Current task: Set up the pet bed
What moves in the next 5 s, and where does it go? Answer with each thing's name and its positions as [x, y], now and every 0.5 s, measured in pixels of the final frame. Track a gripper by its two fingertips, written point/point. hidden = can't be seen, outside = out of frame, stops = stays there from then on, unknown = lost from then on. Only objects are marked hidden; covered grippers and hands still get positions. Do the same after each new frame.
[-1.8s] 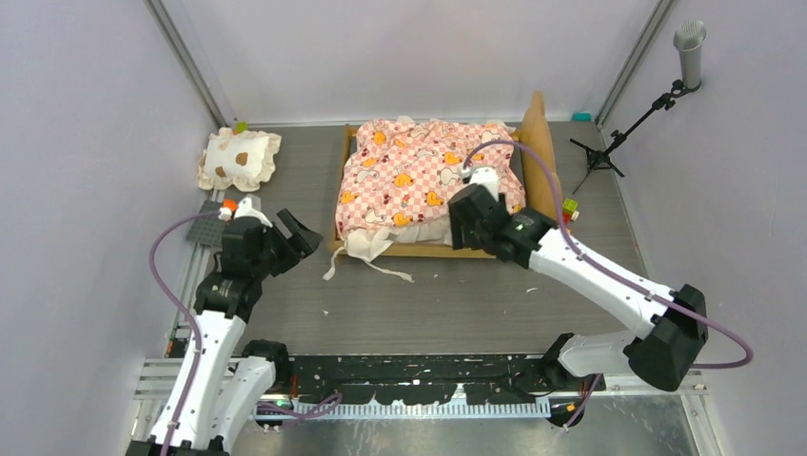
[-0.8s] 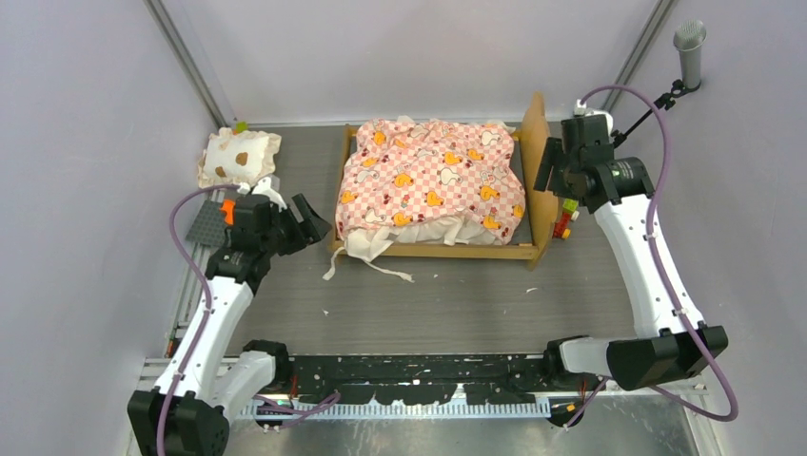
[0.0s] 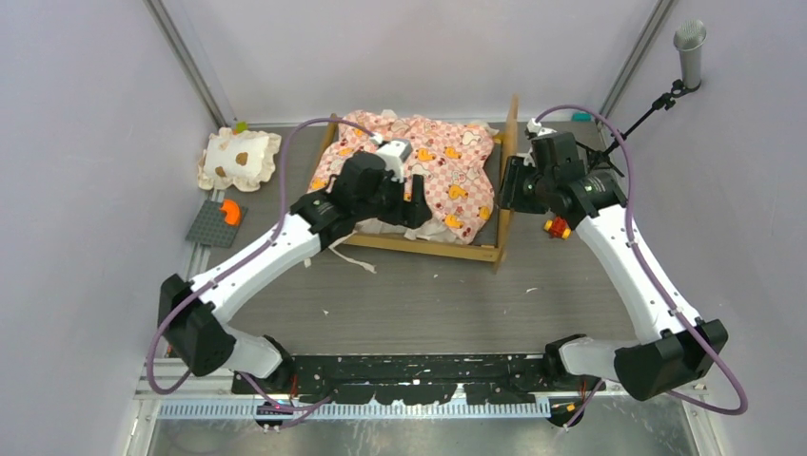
robot's left gripper: [406, 206]/[432, 214] [454, 205]/[473, 224] [466, 219]/[482, 244] [468, 213]/[483, 234] [469, 220]/[478, 230] [465, 225]/[465, 226] [455, 192]/[455, 192] [438, 171]/[439, 171] [422, 160]/[423, 160] stops
robot's right gripper: [498, 201]/[515, 203] [531, 190]/[554, 194] [556, 203]/[580, 207] [557, 206]/[581, 210] [556, 208]/[580, 212] [556, 208]/[580, 212] [542, 210]/[564, 211] [482, 206]/[497, 202] [448, 200]/[466, 190] [442, 197]/[458, 184] [445, 195]/[450, 191]

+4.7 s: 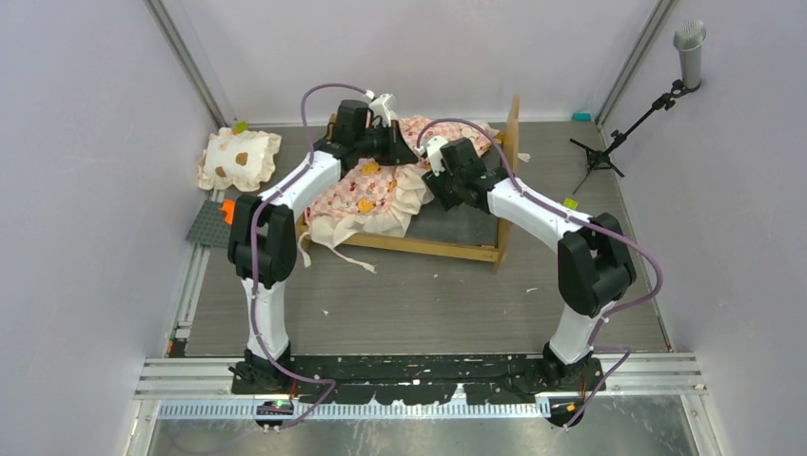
robot's left gripper: [417, 159]/[417, 159] [420, 159]/[420, 159] [451, 178]/[453, 178] [446, 172]/[455, 176] [429, 196]/[440, 205] [466, 221]/[470, 230] [475, 232]/[477, 239] [481, 235]/[481, 236] [481, 236]/[481, 237] [481, 236]/[481, 236] [474, 241]/[475, 242]
robot's right gripper: [442, 199]/[456, 187] [451, 191]/[451, 191] [465, 194]/[465, 194] [467, 219]/[467, 219] [476, 215]/[476, 215] [471, 216]/[471, 216] [469, 214]/[469, 214] [471, 216]/[471, 216] [475, 214]/[480, 214] [482, 217]/[482, 217] [492, 218]/[496, 218]

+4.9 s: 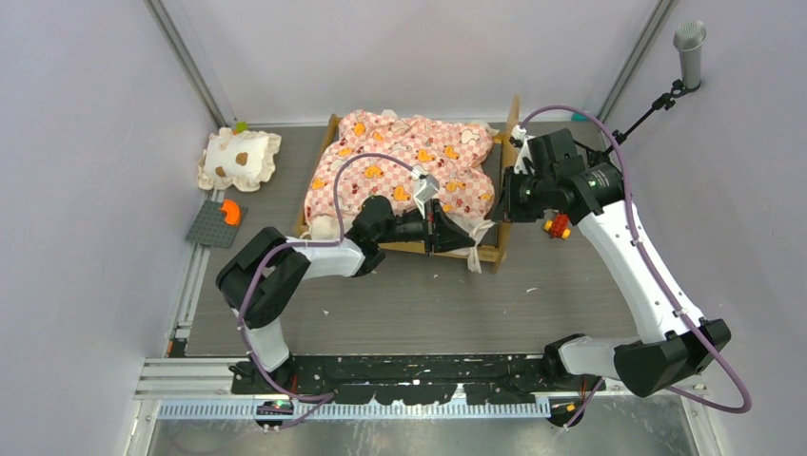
robot's left gripper: [475, 241]/[475, 242] [474, 243]/[474, 243] [479, 241]/[479, 242] [480, 244]/[481, 245] [481, 244]/[481, 245] [481, 244]/[481, 245] [481, 245]/[481, 246] [481, 247]/[481, 247] [460, 238]/[460, 239] [434, 234]/[434, 235] [450, 273]/[450, 274]
robot's right gripper: [493, 218]/[494, 218] [480, 219]/[493, 221] [477, 230]/[488, 233] [475, 230]/[484, 233] [477, 234]/[482, 235] [482, 235]/[482, 235] [490, 236]/[490, 236] [505, 235]/[505, 235] [512, 237]/[512, 237] [509, 239]/[509, 239] [484, 216]/[484, 216]

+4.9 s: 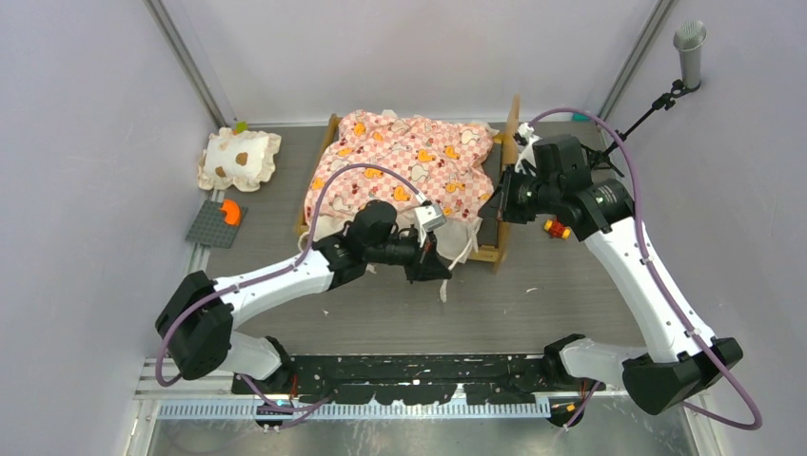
robot's left gripper: [451, 273]/[451, 274] [468, 286]/[469, 287] [467, 285]/[468, 286] [472, 286]/[473, 286] [475, 284]/[475, 285] [475, 284]/[476, 285] [475, 285]/[476, 286] [475, 282]/[475, 283] [476, 280]/[477, 280] [482, 279]/[483, 280] [483, 278]/[485, 281]
robot's right gripper: [482, 214]/[482, 214] [465, 210]/[465, 210] [466, 197]/[466, 197] [434, 223]/[442, 225] [460, 220]/[477, 221] [479, 253]/[497, 255] [471, 259]/[487, 263] [476, 259]/[491, 264] [484, 255]/[498, 262] [478, 262]/[490, 272] [479, 266]/[479, 266]

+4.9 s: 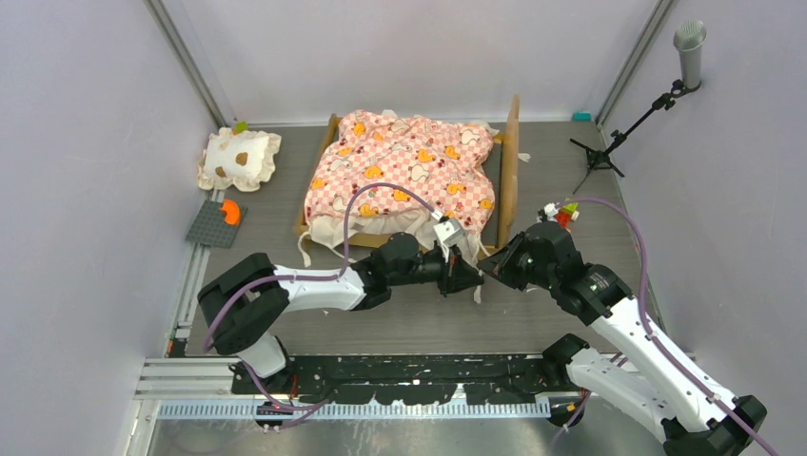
robot's left gripper: [483, 279]/[484, 281] [454, 253]/[469, 274] [453, 258]/[469, 272] [471, 248]/[487, 262] [478, 253]/[479, 254] [451, 226]/[452, 227] [427, 216]/[428, 217] stops
robot's right gripper: [480, 266]/[480, 266] [489, 248]/[489, 248] [503, 251]/[503, 251] [503, 251]/[503, 251] [503, 253]/[503, 253] [484, 219]/[484, 219] [474, 207]/[474, 207] [469, 199]/[469, 199] [461, 206]/[461, 206] [460, 209]/[460, 209] [464, 216]/[464, 216]

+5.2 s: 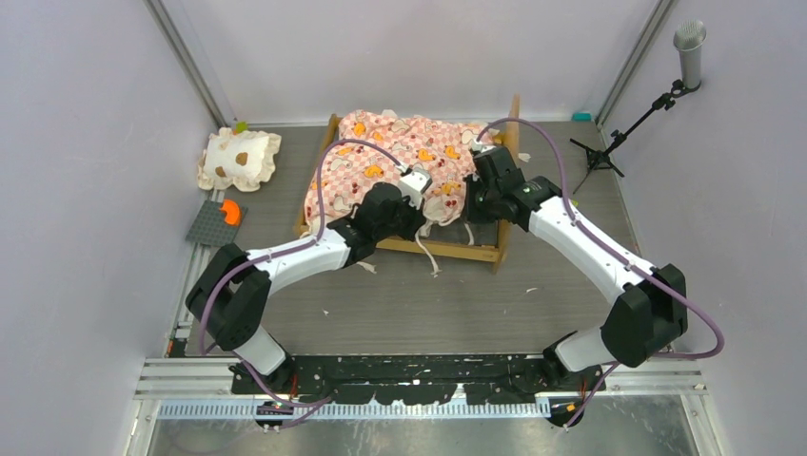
robot's left gripper: [423, 218]/[424, 219] [422, 220]/[423, 221] [428, 226]/[429, 227] [437, 235]/[438, 236] [453, 256]/[454, 257] [445, 256]/[464, 273] [428, 229]/[439, 257] [435, 240]/[437, 262] [437, 249]/[437, 253] [442, 245]/[442, 247] [436, 231]/[437, 234]
robot's right gripper: [464, 217]/[464, 217] [463, 230]/[463, 230] [463, 241]/[466, 241] [468, 221]/[481, 221] [482, 226]/[495, 226] [491, 232]/[505, 233] [500, 239]/[513, 239] [505, 243]/[519, 243] [508, 250]/[521, 250] [513, 261]/[526, 262] [490, 257]/[500, 260]

